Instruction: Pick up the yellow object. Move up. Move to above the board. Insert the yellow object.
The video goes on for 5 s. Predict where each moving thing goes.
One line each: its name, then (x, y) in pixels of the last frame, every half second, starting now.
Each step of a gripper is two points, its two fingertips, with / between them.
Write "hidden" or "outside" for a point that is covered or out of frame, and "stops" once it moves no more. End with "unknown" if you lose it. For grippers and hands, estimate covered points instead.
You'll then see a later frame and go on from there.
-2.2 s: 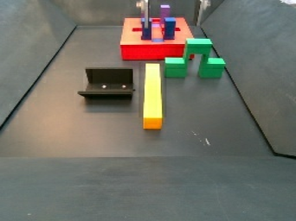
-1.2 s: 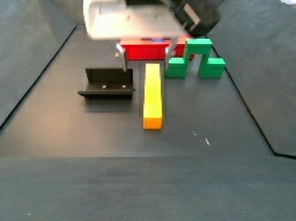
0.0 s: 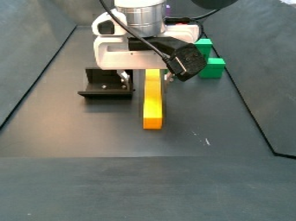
long yellow bar: (153, 95) (153, 95) (153, 95) (153, 94) (152, 88) (153, 79) (153, 48) (153, 2) hidden hidden hidden
gripper: (130, 90)/(163, 91) (137, 91)/(170, 91) (145, 91)/(160, 91) (144, 90)/(159, 90) (144, 86)/(159, 87) (144, 84)/(160, 84) (144, 47)/(162, 48) outside outside outside outside

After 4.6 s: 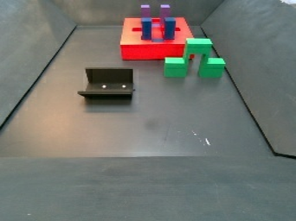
long yellow bar: hidden hidden hidden (160, 3) (159, 6) (158, 10) (157, 13) (157, 16) (158, 19) (158, 23) (158, 25)
gripper: outside outside outside outside (149, 2)/(161, 1) (150, 5)/(162, 5) (148, 9)/(159, 8) (149, 12)/(160, 11) (150, 15)/(161, 15) (151, 21)/(162, 20) (151, 23)/(162, 23)

